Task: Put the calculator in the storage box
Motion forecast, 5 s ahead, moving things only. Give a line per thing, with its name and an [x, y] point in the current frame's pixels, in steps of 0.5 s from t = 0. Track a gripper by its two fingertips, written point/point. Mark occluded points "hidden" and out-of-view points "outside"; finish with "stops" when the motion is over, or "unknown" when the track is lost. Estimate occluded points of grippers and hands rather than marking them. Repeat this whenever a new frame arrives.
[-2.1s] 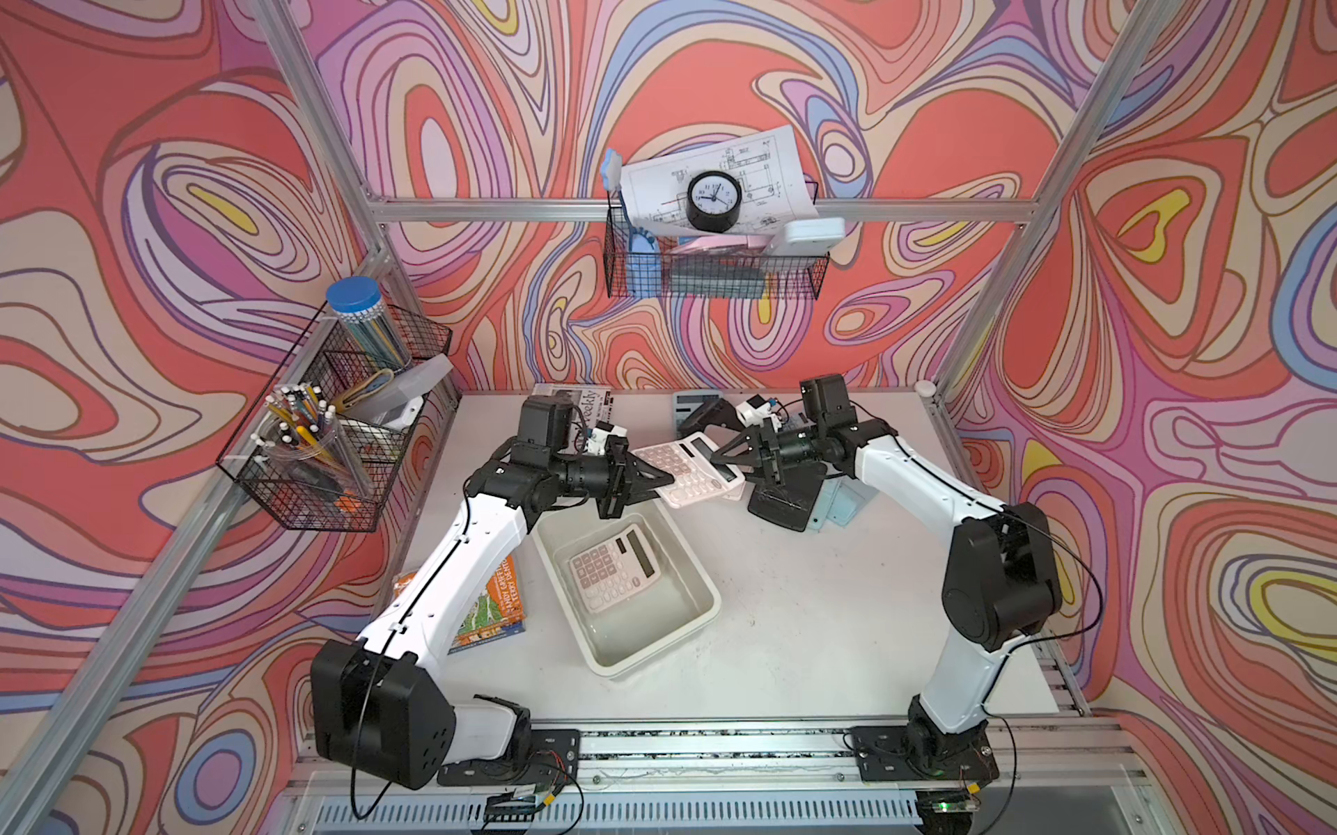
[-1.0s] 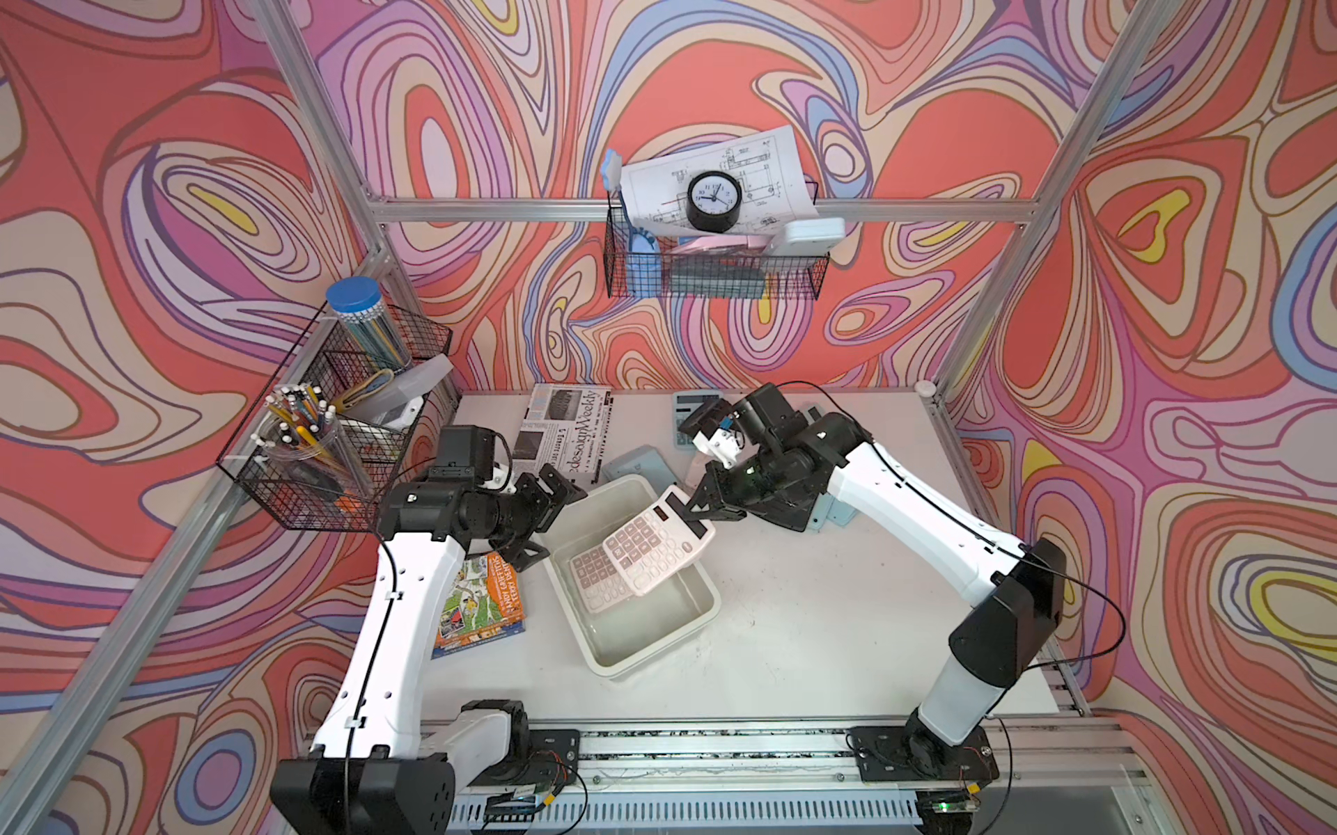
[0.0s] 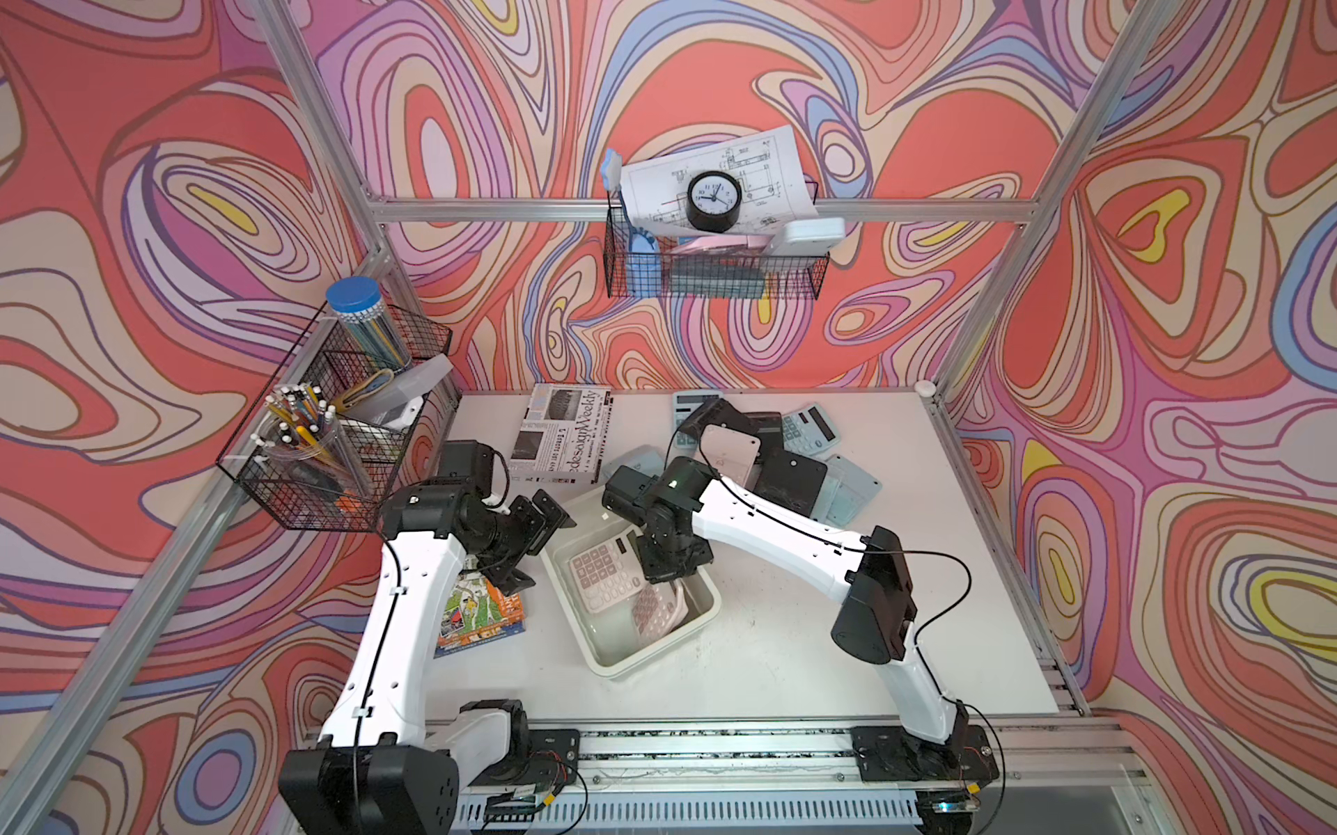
pink calculator: [610, 568] [610, 568] [612, 562] [613, 560] [615, 559] [625, 553] [654, 547] stops
white storage box: [627, 578] [627, 578] [631, 576] [631, 576] [631, 576] [637, 570] [658, 562] stops
black calculator: [788, 491] [788, 491] [788, 491] [788, 491] [788, 491] [788, 491] [788, 491] [788, 491] [781, 497] [769, 517] [765, 535]
light blue calculator: [815, 497] [815, 497] [815, 497] [815, 497] [815, 497] [815, 497] [815, 497] [815, 497] [810, 502] [797, 524] [793, 544]
light blue calculator: [844, 491] [844, 491] [844, 491] [844, 491] [844, 491] [844, 491] [844, 491] [844, 491] [842, 495] [835, 513] [840, 529]
left gripper: [577, 522]/[535, 582] [575, 522]/[533, 582] [566, 514]/[526, 574] [574, 523]/[533, 582] [590, 527]/[548, 583] [602, 505]/[558, 557] [641, 501]/[589, 536] [643, 494]/[589, 530] stops
right gripper: [662, 582]/[675, 582] [652, 591]/[666, 593] [658, 587]/[683, 584] [673, 520]/[690, 529] [694, 474]/[707, 489] [735, 447]/[752, 463] [788, 442]/[803, 467] [801, 439]/[818, 464] [801, 446]/[821, 470] [783, 470]/[802, 491] [761, 488]/[784, 505]

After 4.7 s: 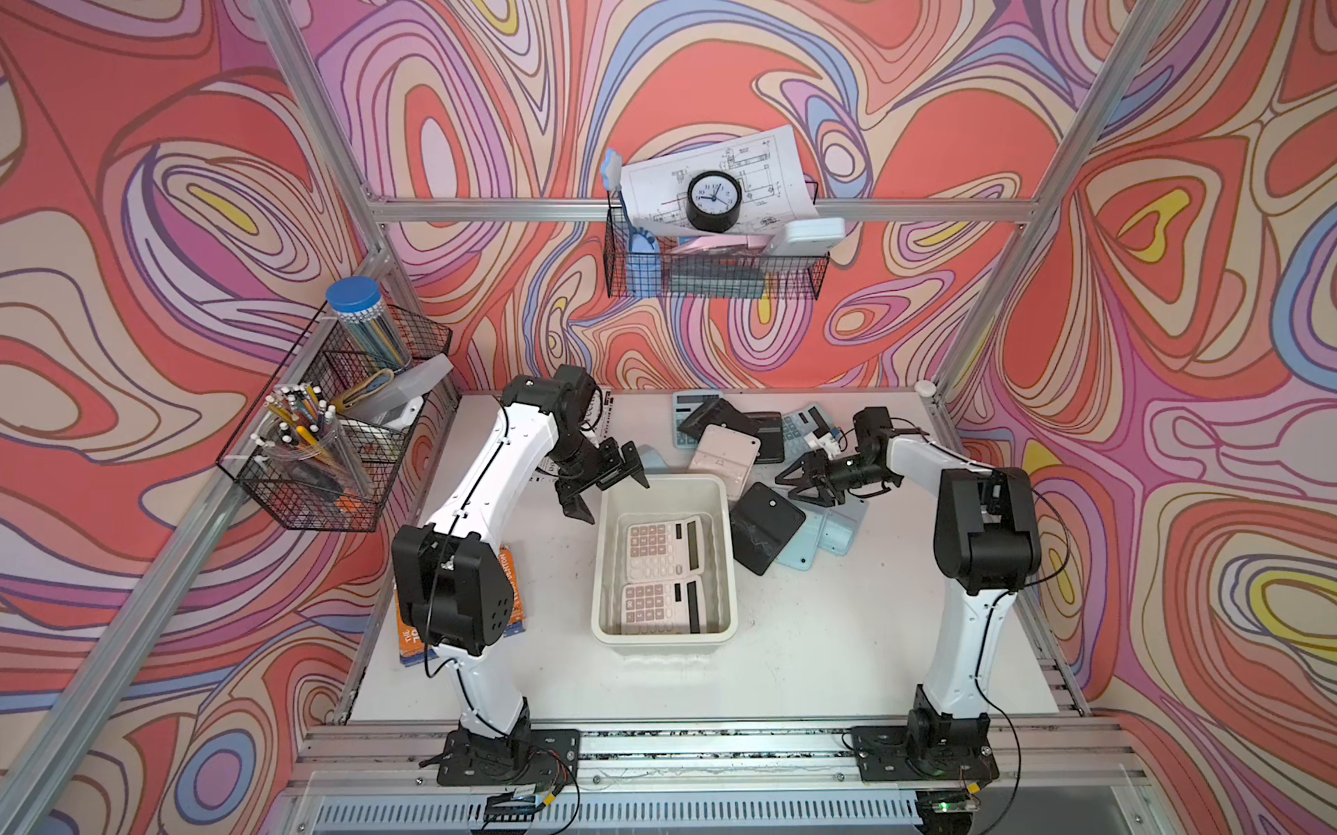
black calculator: [765, 526] [765, 541] [765, 548] [768, 545] [782, 509] [778, 451] [740, 446] [713, 454] [703, 470] [687, 480] [685, 472]
left gripper: [648, 486]/[593, 522] [648, 486]/[593, 522] [648, 486]/[593, 522] [648, 479]/[595, 518] [653, 451]/[605, 500] [666, 423]/[629, 483] [674, 415]/[649, 483] [680, 427]/[655, 495] [674, 426]/[651, 486] [668, 447]/[660, 486] [664, 459]/[660, 470]
right gripper: [775, 480]/[794, 499] [752, 493]/[777, 509] [750, 506]/[775, 519] [755, 504]/[773, 516] [782, 467]/[792, 475] [778, 409]/[786, 417] [730, 410]/[738, 417] [695, 423]/[704, 430] [682, 441]/[691, 447] [666, 455]/[677, 459] [671, 455]/[683, 461]

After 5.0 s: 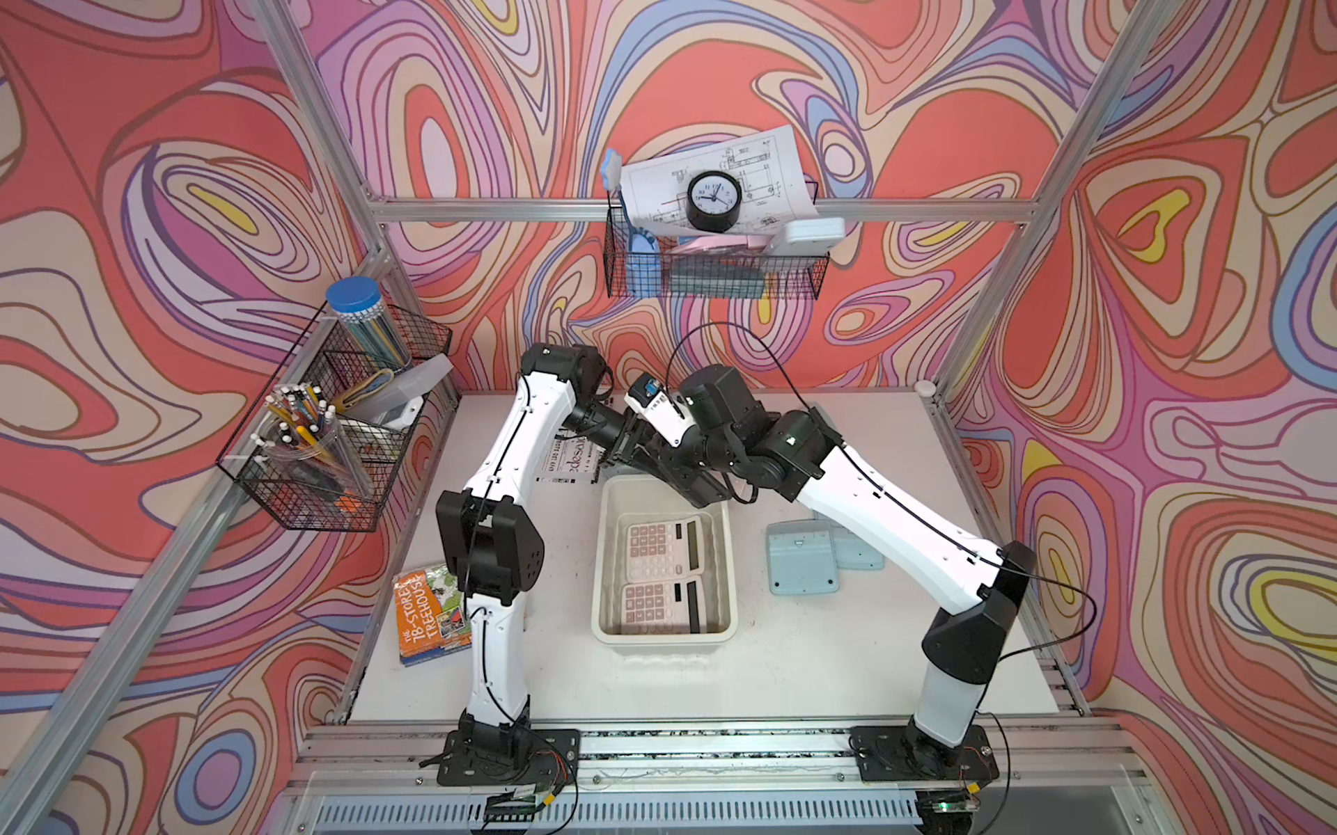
black calculator: [685, 472] [678, 456] [671, 440] [676, 422] [689, 423] [694, 425] [694, 425] [686, 448] [673, 495] [659, 522] [652, 533]
left gripper: [664, 459]/[660, 470] [668, 446]/[664, 456] [671, 432]/[667, 443] [674, 418]/[670, 428] [680, 420]/[678, 430] [683, 421]/[681, 432] [667, 406]/[659, 439] [628, 404]/[603, 471] [603, 434]/[565, 503] [603, 445]/[558, 515] [602, 452]/[554, 519]
right gripper: [671, 455]/[683, 461] [714, 436]/[727, 458] [757, 418]/[771, 454] [746, 417]/[762, 463] [722, 408]/[724, 443] [717, 422]/[719, 437] [719, 423]/[720, 433] [715, 437]/[718, 448] [698, 470]/[703, 479] [681, 492]/[687, 500] [675, 499]/[682, 507]

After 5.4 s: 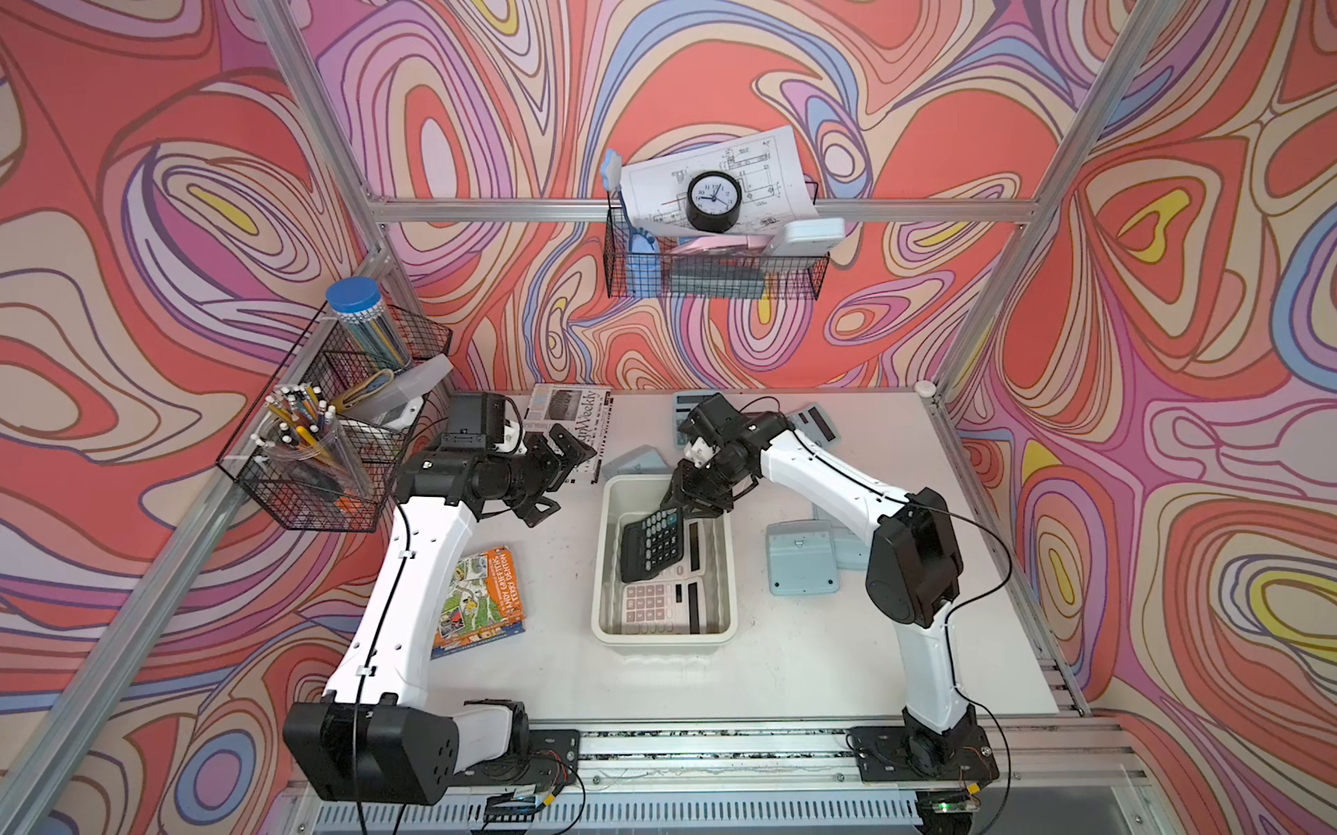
left gripper: [595, 453]/[549, 518] [597, 477]/[555, 538] [605, 508]/[568, 567] [610, 509]/[577, 569] [612, 507]/[582, 567] [612, 503]/[585, 563] [609, 487]/[575, 547] [608, 468]/[566, 523] [629, 488]/[585, 536] stops
right gripper: [675, 503]/[685, 511] [670, 501]/[696, 511] [657, 519]/[682, 529] [648, 526]/[670, 536] [657, 544]/[678, 555] [660, 546]/[681, 558] [661, 524]/[680, 538] [720, 499]/[735, 517] [800, 530]/[825, 543] [806, 557]/[846, 591] [790, 570]/[815, 597]

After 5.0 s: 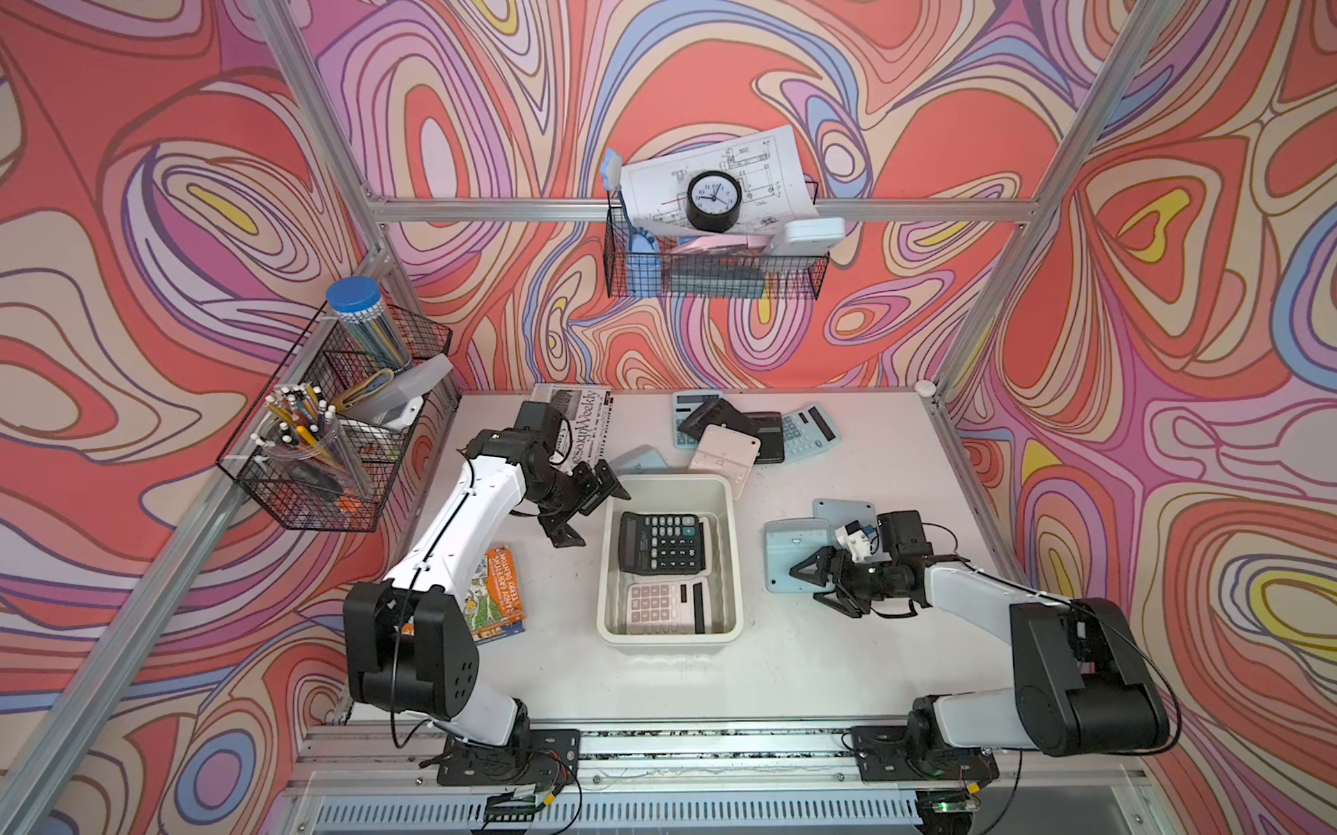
light blue calculator: [798, 555] [788, 547] [791, 531] [795, 515] [812, 474] [742, 454] [690, 460] [657, 464] [655, 465] [657, 460] [658, 451]
left gripper: [629, 497]/[585, 545] [631, 499]/[587, 549] [631, 496]/[588, 546] [631, 493]/[589, 543] [629, 457]/[587, 509] [637, 424]/[602, 479] [648, 415]/[611, 470] [666, 431]/[627, 477] [654, 448]/[639, 464] [643, 444]/[634, 454] [633, 434]/[627, 447]
right gripper: [790, 570]/[815, 597] [788, 562]/[804, 587] [795, 544]/[807, 562] [803, 525]/[810, 537] [819, 486]/[825, 495] [753, 473]/[759, 482] [694, 478]/[702, 486] [653, 478]/[663, 484] [650, 476]/[664, 484] [687, 477]/[703, 502] [723, 451]/[746, 478]

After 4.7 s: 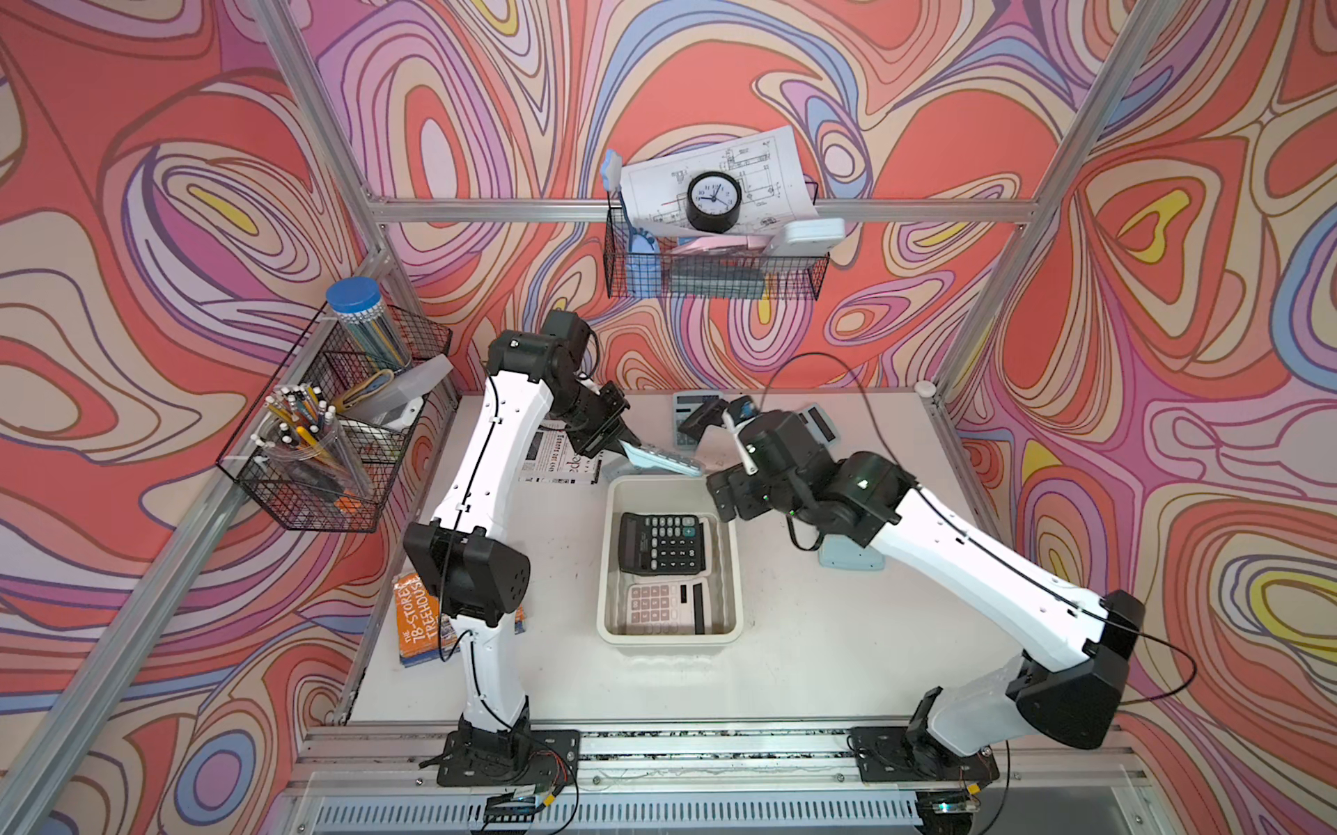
light blue calculator: [658, 457] [662, 448] [671, 440] [675, 435] [672, 439] [665, 496] [659, 560] [657, 589] [658, 599] [668, 605] [668, 605]
left gripper: [639, 440]/[631, 451] [636, 435]/[630, 447] [644, 433]/[638, 443] [648, 429]/[641, 439] [649, 423]/[634, 447] [630, 434]/[598, 479] [609, 451]/[563, 509] [608, 458]/[562, 515] [608, 461]/[562, 518] [605, 480]/[562, 536] [614, 505]/[575, 558]
right gripper: [706, 478]/[723, 511] [724, 443]/[742, 475] [721, 425]/[727, 463] [707, 423]/[712, 450] [694, 433]/[701, 444] [686, 483]/[691, 492] [678, 540]/[684, 549] [674, 567]/[683, 577] [673, 578]/[687, 587] [676, 577]/[702, 582] [668, 604]/[691, 603]

